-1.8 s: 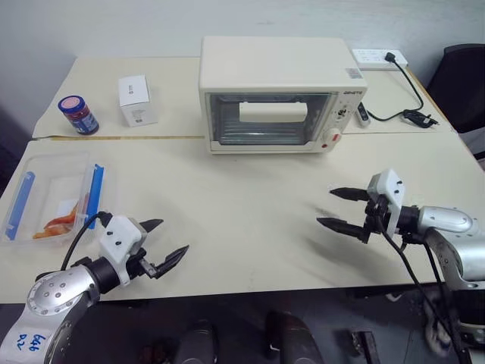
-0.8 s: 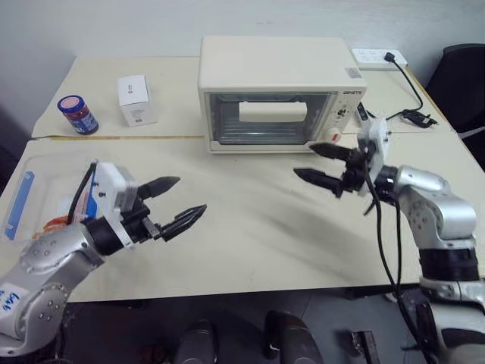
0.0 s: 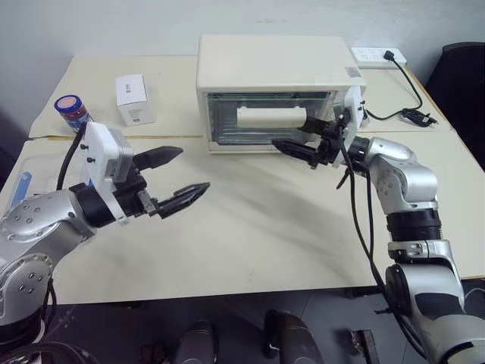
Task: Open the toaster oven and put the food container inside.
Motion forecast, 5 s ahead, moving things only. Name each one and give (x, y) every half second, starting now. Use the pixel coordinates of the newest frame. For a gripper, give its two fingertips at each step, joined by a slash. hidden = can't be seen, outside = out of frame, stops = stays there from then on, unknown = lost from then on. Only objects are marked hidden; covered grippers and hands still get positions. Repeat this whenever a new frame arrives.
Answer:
glass toaster oven door with cream handle: (268, 121) (266, 143) (272, 160) (270, 175) stops
clear food container with blue clips: (54, 199) (54, 199) (54, 199) (57, 197) (61, 195) (62, 194) (61, 196) (66, 198) (78, 195) (137, 182) (224, 176)
left gripper: (183, 149)/(210, 183) (199, 104)/(201, 106) (222, 138)/(223, 141) (229, 179)/(230, 182) (171, 182)/(181, 186) (64, 214)/(71, 232) (47, 221)/(49, 235) (48, 223)/(50, 229) (51, 222)/(54, 226) (102, 193)/(104, 197) (186, 164)/(186, 169)
right gripper: (286, 119)/(271, 141) (282, 149)/(270, 171) (310, 183)/(295, 208) (338, 181)/(324, 212) (310, 157)/(309, 193) (281, 152)/(287, 189) (281, 154)/(286, 192) (288, 151)/(289, 190) (296, 151)/(295, 188) (310, 160)/(306, 195) (334, 171)/(323, 201)

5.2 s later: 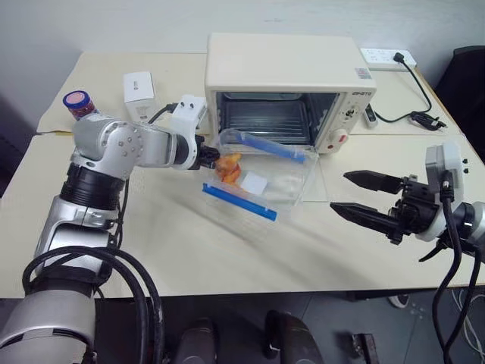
glass toaster oven door with cream handle: (270, 177) (270, 177) (270, 177) (270, 177) (267, 177) (264, 177) (266, 157) (269, 123) (268, 118) stops
clear food container with blue clips: (259, 174) (259, 174) (259, 174) (262, 154) (264, 122) (262, 120) stops
left gripper: (219, 153)/(219, 158) (233, 123)/(233, 126) (195, 192)/(196, 195) (222, 177)/(223, 180) (219, 139)/(221, 142) (186, 136)/(191, 154) (164, 135)/(175, 174) (152, 131)/(166, 170) (137, 128)/(153, 166) stops
right gripper: (343, 175)/(330, 204) (355, 180)/(339, 208) (301, 228)/(300, 231) (276, 190)/(276, 193) (286, 156)/(285, 159) (304, 187)/(302, 189) (314, 184)/(312, 187) (343, 137)/(336, 149) (378, 135)/(364, 159) (379, 137)/(363, 162) (379, 139)/(363, 165)

